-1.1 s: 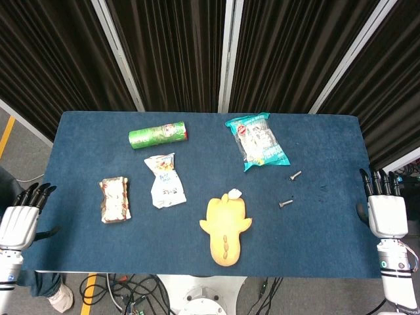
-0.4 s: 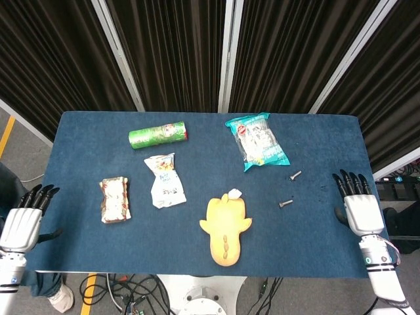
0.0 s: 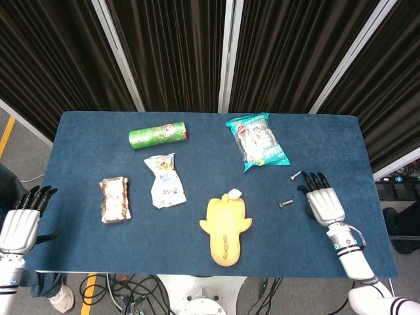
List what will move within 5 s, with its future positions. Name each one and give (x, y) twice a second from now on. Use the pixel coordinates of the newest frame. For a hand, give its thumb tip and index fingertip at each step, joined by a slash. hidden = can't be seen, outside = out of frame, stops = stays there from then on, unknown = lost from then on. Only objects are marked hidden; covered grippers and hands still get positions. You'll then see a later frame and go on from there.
right robot hand: (306, 207)/(299, 188) (293, 204)/(286, 190) (290, 204)/(285, 195) (291, 205)/(288, 198) (292, 204)/(288, 197) (293, 202)/(289, 195) (294, 201)/(290, 195) (295, 201)/(285, 181) (321, 195)/(312, 163) (313, 186)/(306, 163) (304, 180)/(298, 165)

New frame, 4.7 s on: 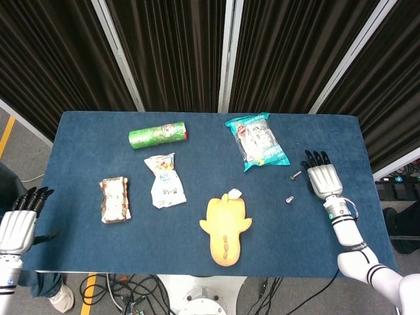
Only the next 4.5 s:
right robot hand: (308, 183)/(302, 163) (301, 179)/(296, 166) (302, 179)/(297, 167) (302, 180)/(298, 170) (302, 181)/(299, 173) (303, 179)/(300, 170) (303, 177)/(300, 168) (303, 177)/(300, 168) (303, 177)/(298, 162) (308, 177)/(301, 151)

